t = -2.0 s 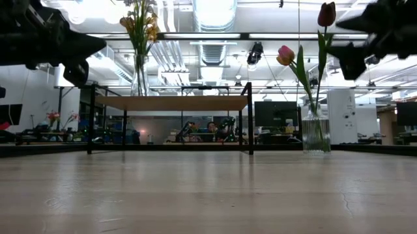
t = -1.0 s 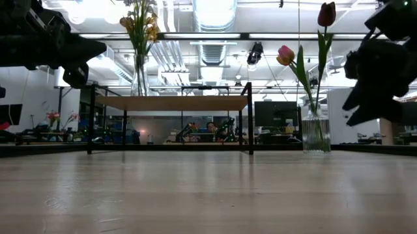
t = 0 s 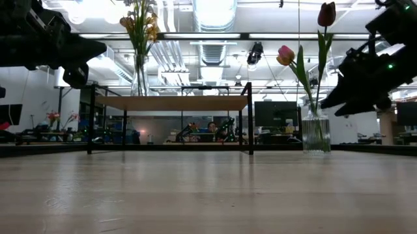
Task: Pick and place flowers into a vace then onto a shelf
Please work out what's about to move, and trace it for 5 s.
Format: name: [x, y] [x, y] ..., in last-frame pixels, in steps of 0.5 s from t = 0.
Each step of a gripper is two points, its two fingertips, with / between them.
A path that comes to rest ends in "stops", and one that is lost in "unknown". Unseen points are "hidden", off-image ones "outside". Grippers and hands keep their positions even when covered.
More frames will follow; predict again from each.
ribbed glass vase with tulips: [315, 95] [315, 95] [315, 95] [315, 95] [315, 95] [315, 95] [316, 96] [310, 91] [290, 64] [272, 39] [248, 10]
robot's right gripper: [322, 109]/[335, 115] [311, 102]/[326, 108] [303, 109]/[319, 113] [301, 110]/[320, 116] [302, 111]/[314, 115] [305, 111]/[311, 113] [305, 111]/[311, 113] [299, 106]/[305, 108] [280, 82]/[285, 84] [270, 50]/[273, 54] [244, 23]/[247, 27]

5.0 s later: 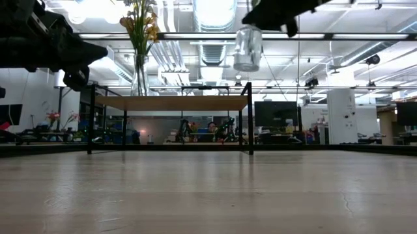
ribbed glass vase with tulips: [248, 10] [216, 31] [203, 43] [203, 48] [203, 51] stops
robot's right gripper: [244, 23]/[247, 27] [210, 43]/[214, 45] [198, 54]/[203, 56] [199, 58]/[204, 60] [197, 61]/[202, 63] [197, 62]/[205, 66] [205, 52]/[215, 59] [251, 13]/[253, 29] [302, 3]/[293, 16] [315, 32]/[315, 32] [318, 49]/[318, 49]

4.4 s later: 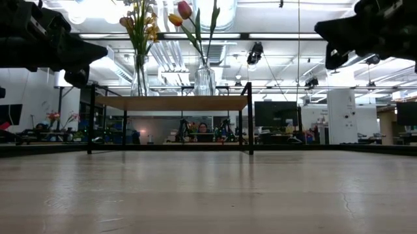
robot's right gripper: [314, 26]/[313, 27] [319, 42]/[319, 42] [322, 47]/[322, 47] [328, 43]/[328, 43] stops

